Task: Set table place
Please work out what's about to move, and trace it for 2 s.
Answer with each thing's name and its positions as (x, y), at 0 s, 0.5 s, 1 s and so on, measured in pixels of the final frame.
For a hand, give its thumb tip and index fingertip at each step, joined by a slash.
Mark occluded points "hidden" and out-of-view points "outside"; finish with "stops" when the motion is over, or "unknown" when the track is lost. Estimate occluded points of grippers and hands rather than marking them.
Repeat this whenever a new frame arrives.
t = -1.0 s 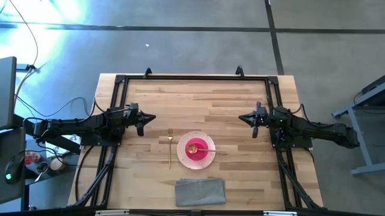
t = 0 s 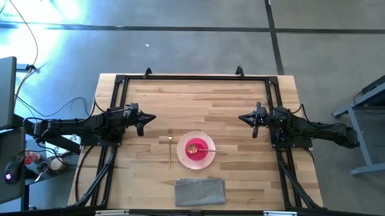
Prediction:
human hand: outside outside (3, 171)/(13, 165) (8, 162)/(19, 163) (9, 160)/(19, 161)

